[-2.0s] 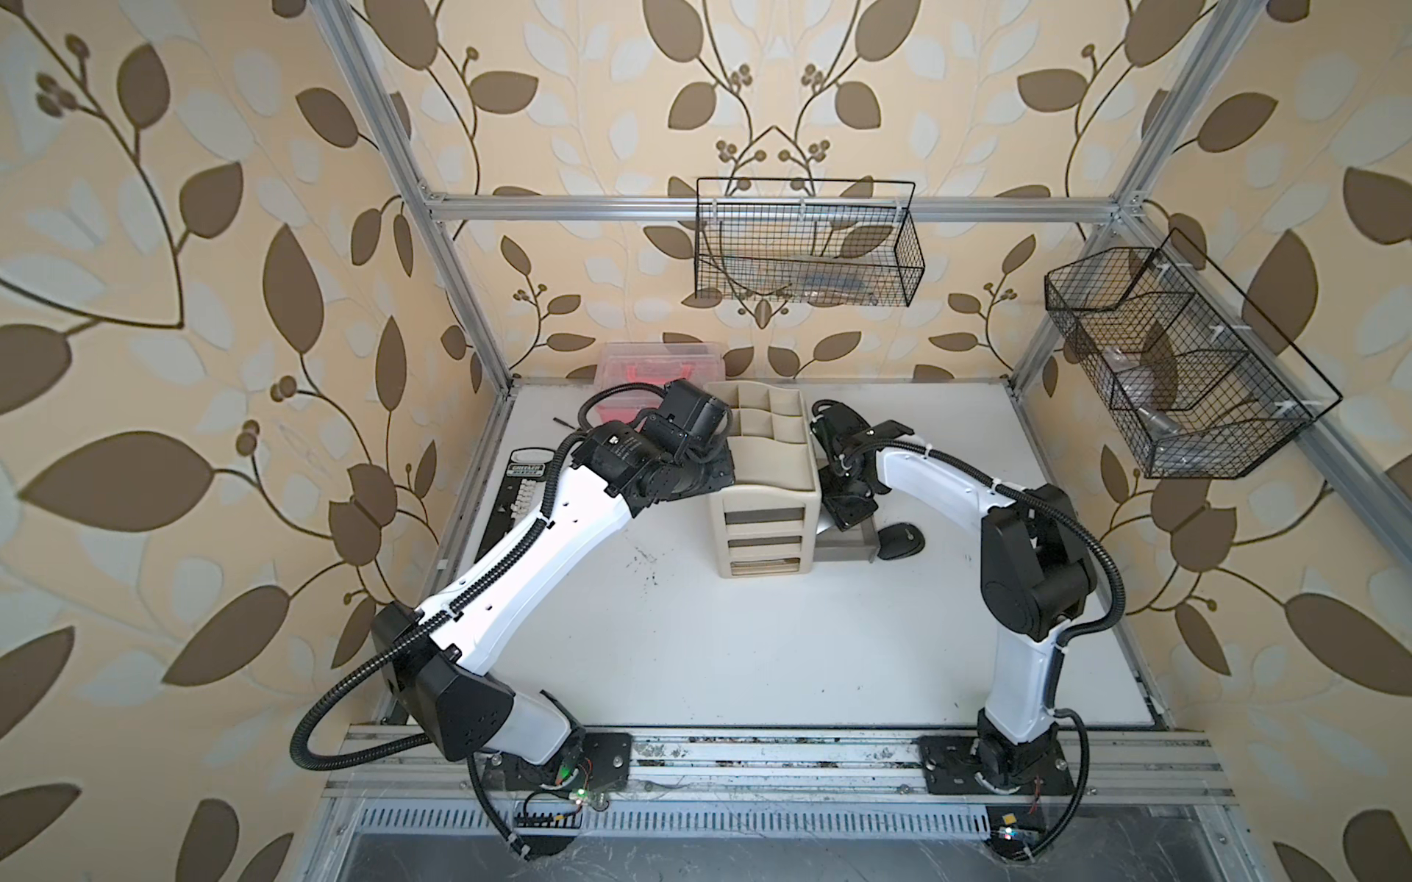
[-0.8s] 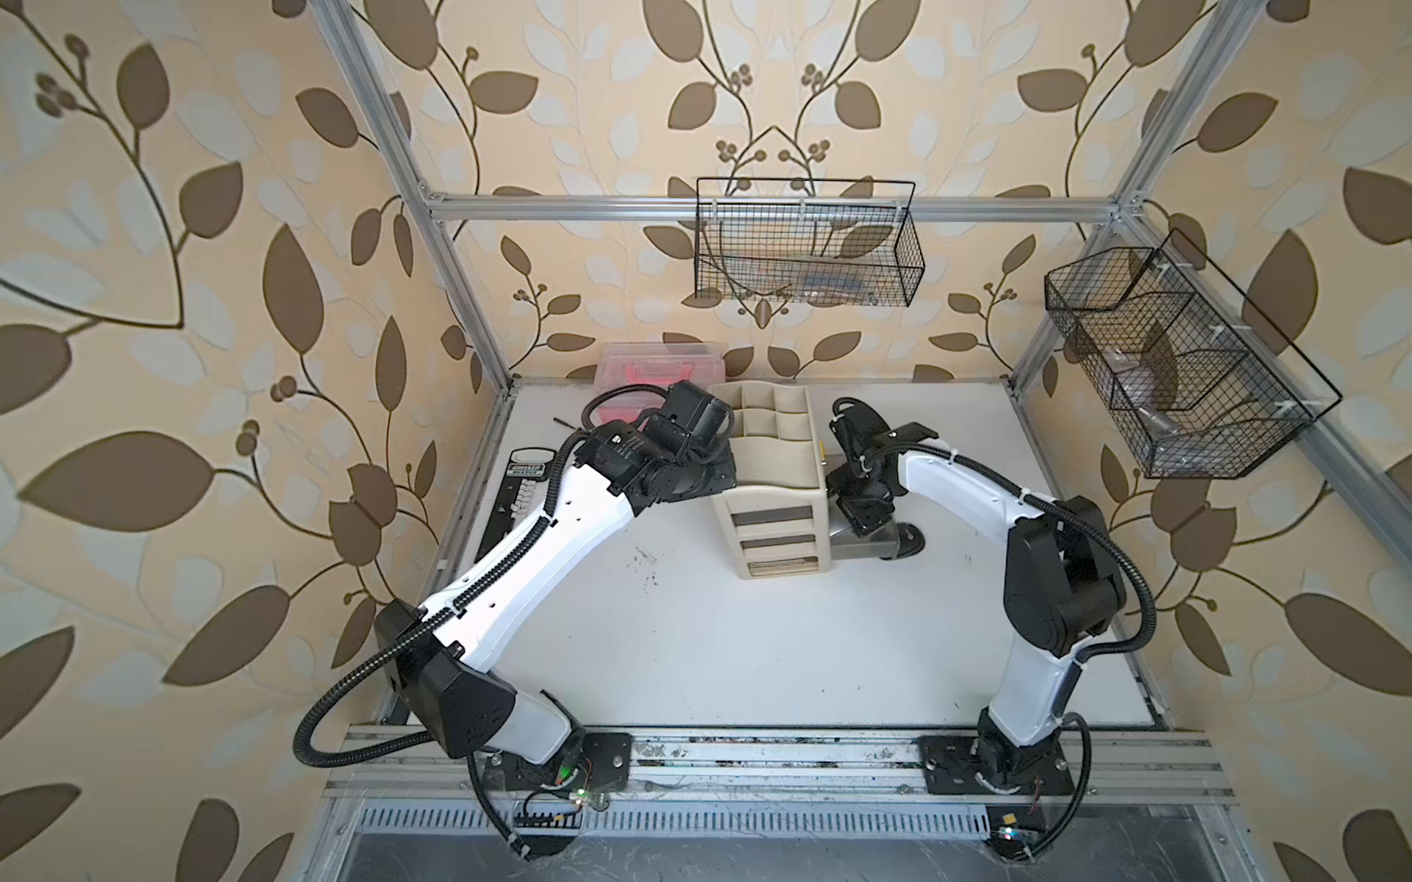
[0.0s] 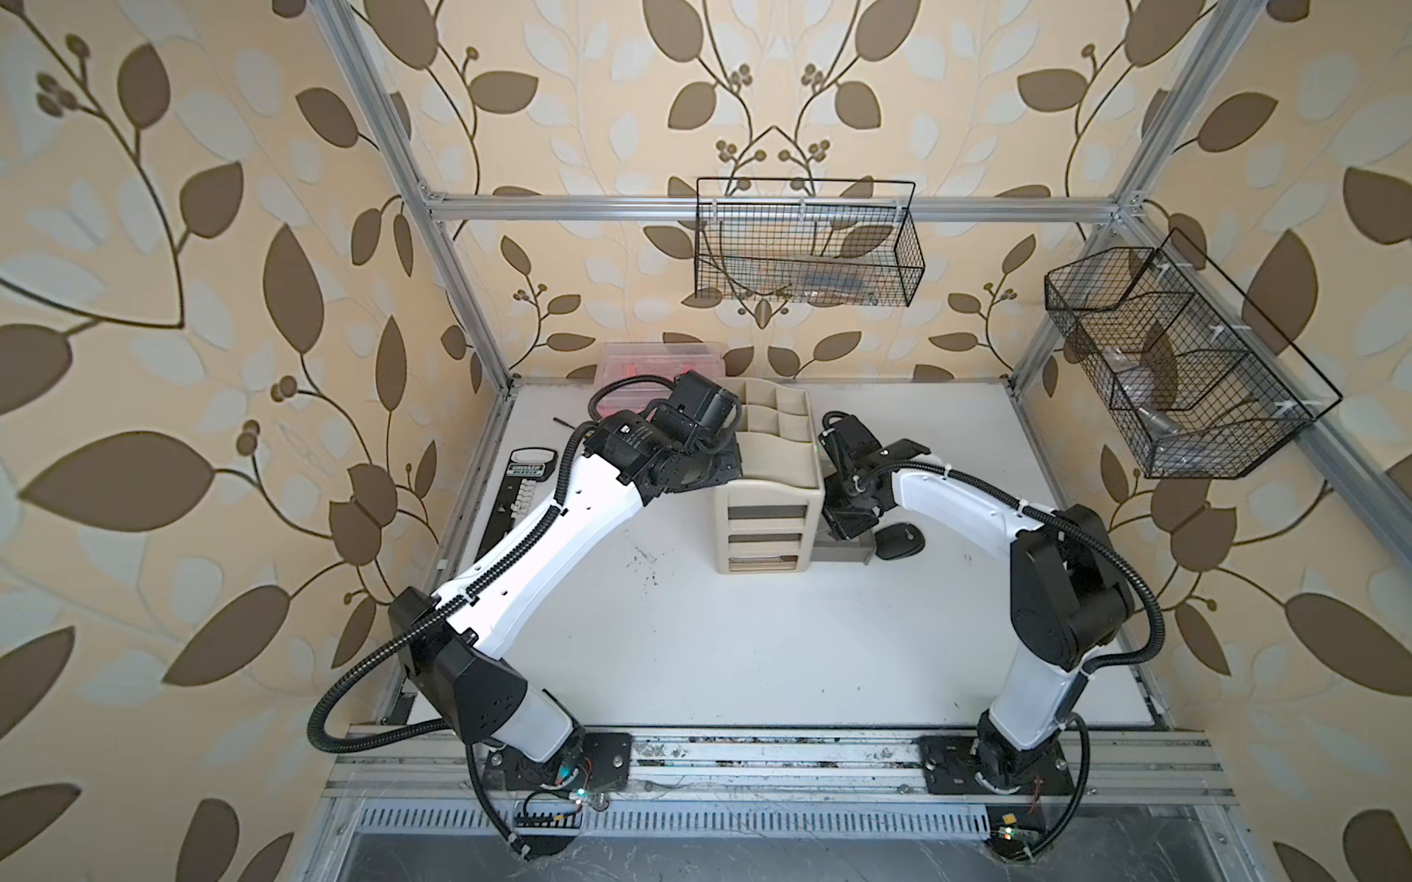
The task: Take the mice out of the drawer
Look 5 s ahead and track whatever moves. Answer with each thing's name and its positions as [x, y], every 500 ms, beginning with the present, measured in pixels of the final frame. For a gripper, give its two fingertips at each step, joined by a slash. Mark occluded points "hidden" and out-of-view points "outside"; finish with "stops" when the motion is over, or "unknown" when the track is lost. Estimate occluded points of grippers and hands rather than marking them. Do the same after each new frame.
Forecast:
robot's right gripper: [816, 510]/[830, 532] [827, 501]/[833, 511] [820, 514]/[822, 517] [816, 515]/[818, 517] [820, 501]/[821, 502] [815, 500]/[816, 500] [822, 512]/[823, 512] [811, 516]/[812, 516] [824, 518]/[824, 518] [805, 530]/[806, 530] [828, 517]/[831, 518]

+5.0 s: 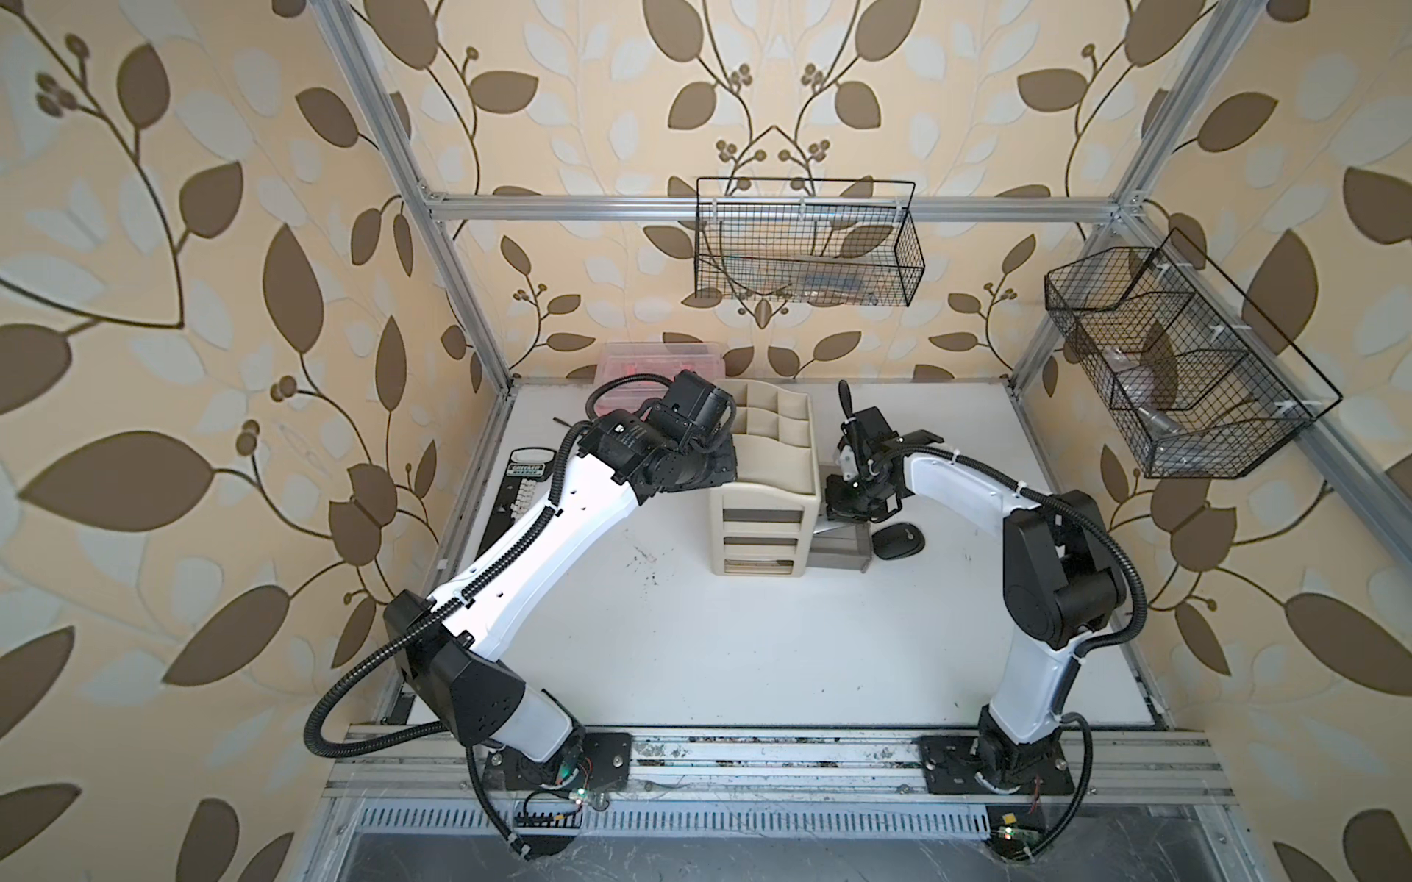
silver mouse: [823, 520] [823, 520] [825, 520] [827, 520] [827, 520] [827, 520] [831, 510] [864, 517] [909, 565] [907, 594] [900, 583]
robot's right gripper: [828, 517]/[831, 518] [833, 498]/[858, 523] [821, 508]/[844, 546] [815, 497]/[838, 538] [818, 502]/[837, 532] [821, 504]/[838, 527] [823, 493]/[842, 513] [840, 483]/[864, 500] [917, 571]/[939, 597] [898, 569]/[916, 600] [897, 571]/[918, 603]

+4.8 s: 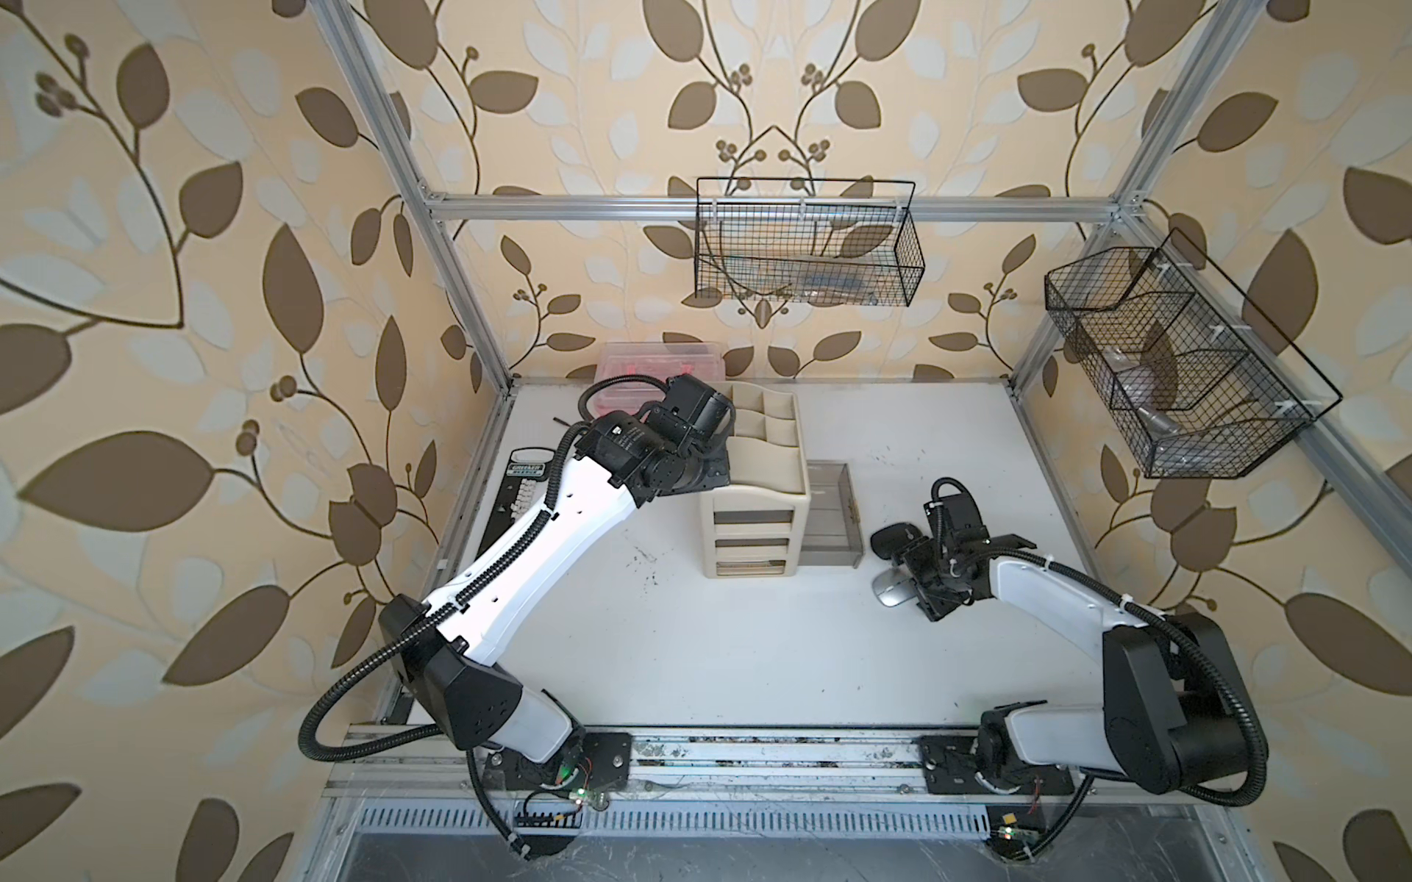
translucent gray drawer: [819, 516] [817, 517] [815, 519] [811, 523] [798, 526] [765, 529] [751, 529] stops
robot's right gripper: [896, 566]/[918, 603] [885, 580]/[903, 604] [876, 569]/[896, 594] [867, 536]/[887, 553] [855, 532]/[866, 539] [810, 521]/[819, 526] [808, 517]/[818, 524] [821, 483]/[829, 495] [796, 493]/[800, 503] [793, 494]/[794, 498] [816, 491]/[817, 493]

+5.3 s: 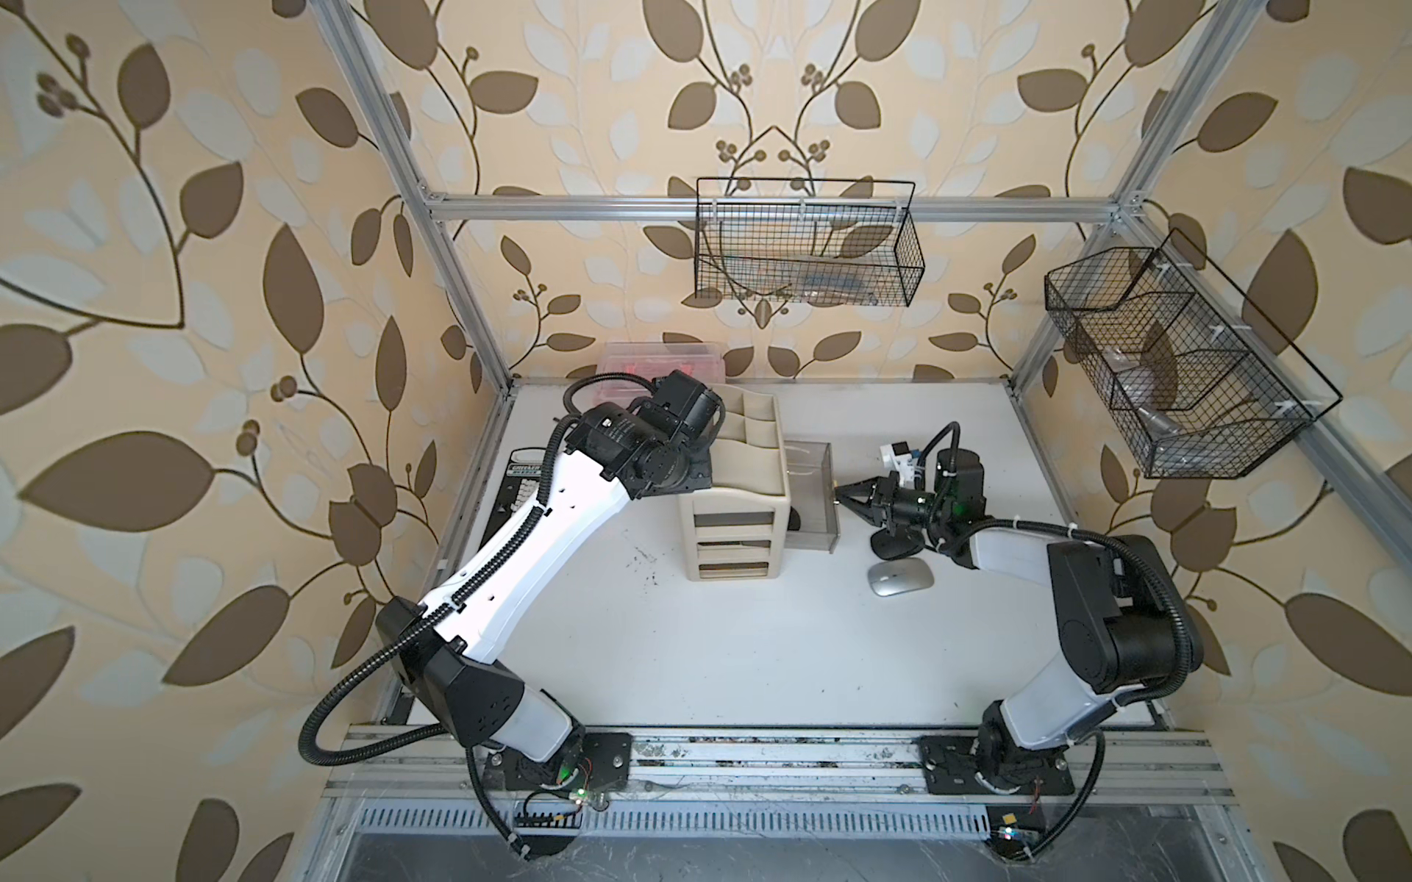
dark gray mouse: [777, 518] [780, 518] [785, 516] [785, 516] [786, 516] [791, 515] [803, 513] stops
robot's right gripper: [835, 493]/[836, 495] [841, 492]/[841, 494] [845, 486]/[854, 498] [820, 465]/[830, 470] [784, 503]/[788, 505] [775, 512]/[778, 513] [806, 500]/[808, 501] [802, 477]/[822, 487] [812, 481]/[843, 508] [798, 486]/[833, 518] [794, 478]/[826, 507]

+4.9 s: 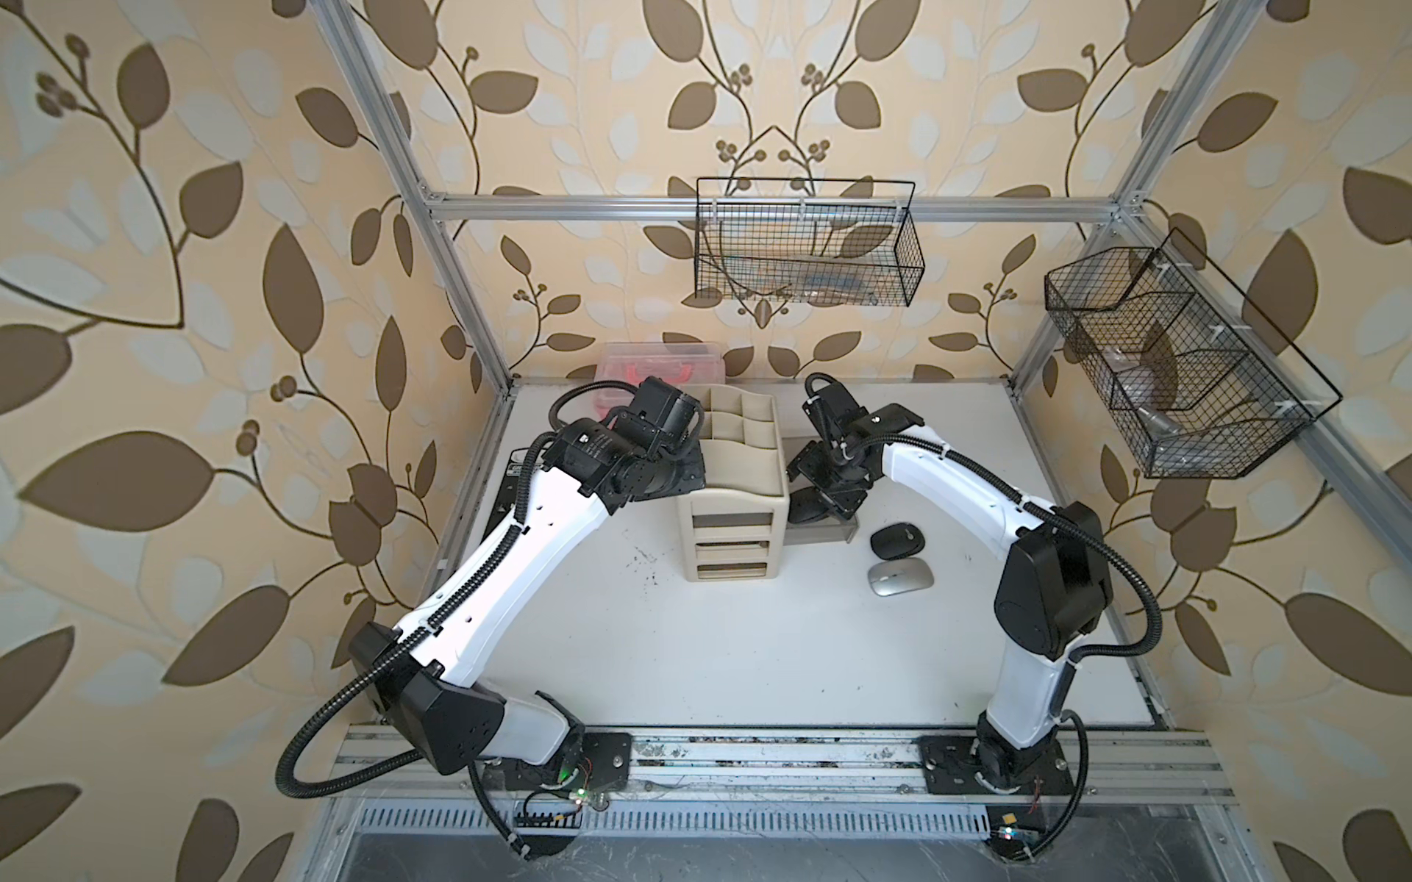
dark gray mouse: [808, 507] [807, 505] [806, 503] [805, 502] [805, 499] [805, 494] [803, 475] [838, 464] [880, 476] [875, 494] [879, 506]
robot's right gripper: [794, 481]/[827, 511] [795, 478]/[829, 507] [789, 481]/[824, 510] [789, 482]/[822, 508] [791, 484]/[819, 503] [794, 478]/[821, 494] [792, 457]/[821, 471] [822, 441]/[851, 458] [881, 455]/[905, 479] [874, 479]/[891, 505] [883, 491]/[897, 519]

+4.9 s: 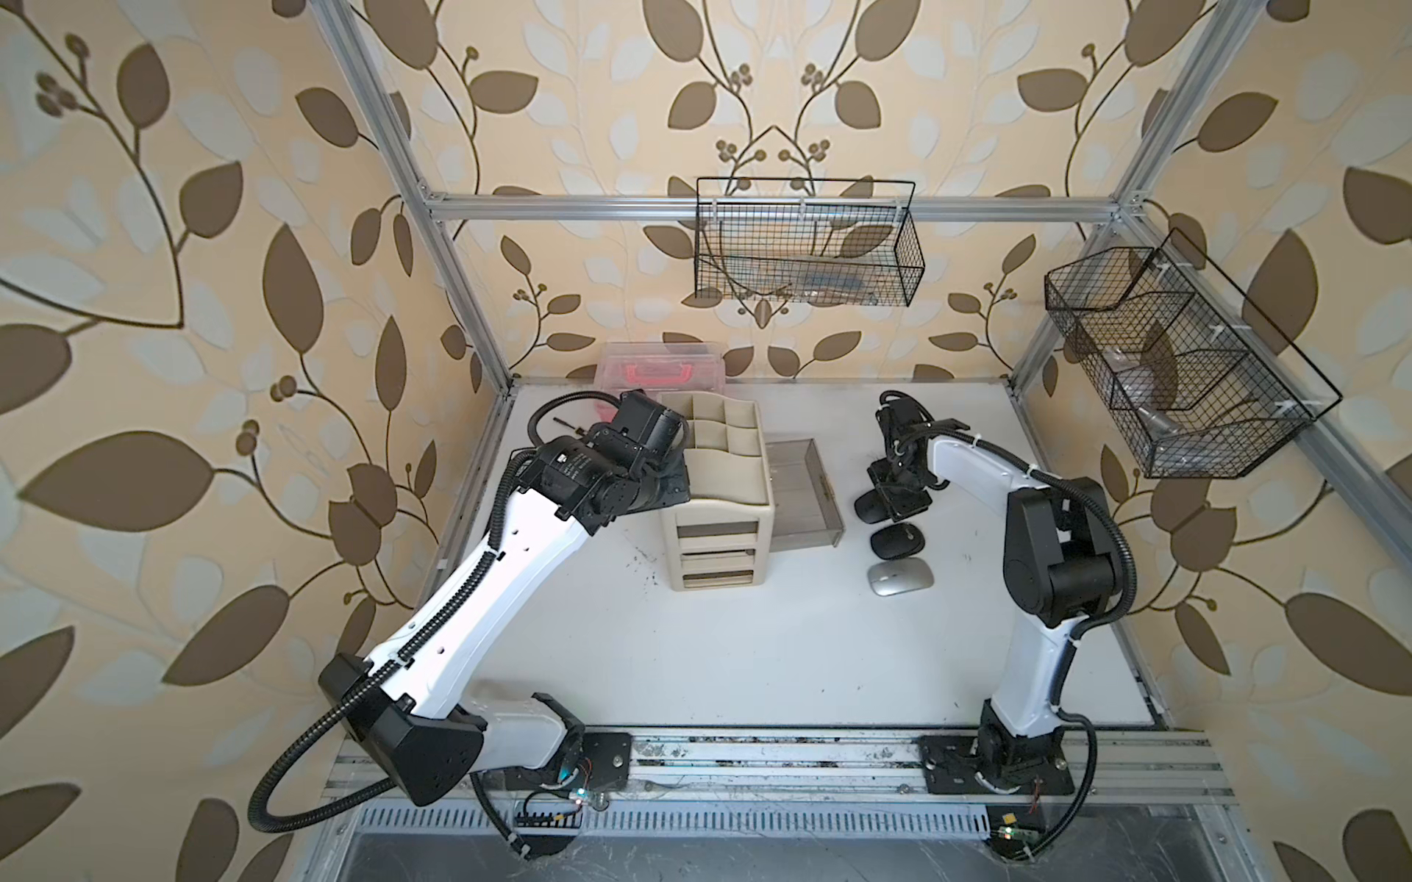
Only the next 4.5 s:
robot's right gripper: [880, 489]/[895, 516] [884, 490]/[902, 525] [867, 443]/[897, 478] [831, 445]/[853, 458] [782, 485]/[793, 490] [767, 471]/[787, 479] [759, 477]/[784, 486] [780, 479]/[803, 484] [769, 468]/[791, 475] [761, 476]/[785, 484]

